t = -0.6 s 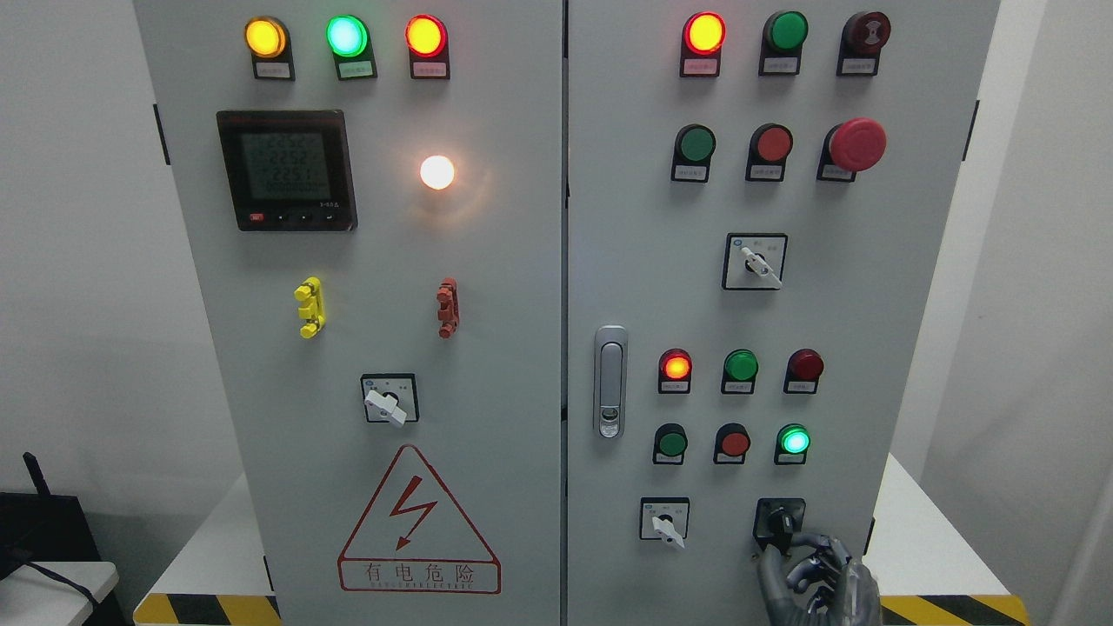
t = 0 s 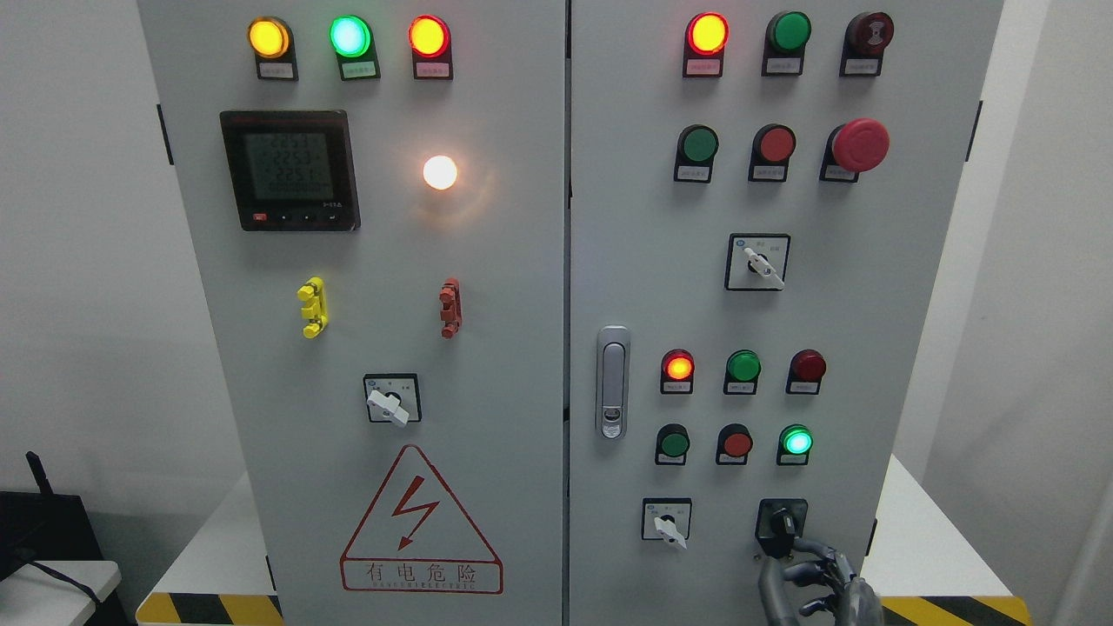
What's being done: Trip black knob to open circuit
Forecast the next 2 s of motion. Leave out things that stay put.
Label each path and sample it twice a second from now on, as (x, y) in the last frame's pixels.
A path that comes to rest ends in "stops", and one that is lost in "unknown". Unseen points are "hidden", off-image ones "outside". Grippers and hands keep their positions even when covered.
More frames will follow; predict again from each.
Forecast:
robot's right hand: (766, 571) (775, 614) outside outside outside

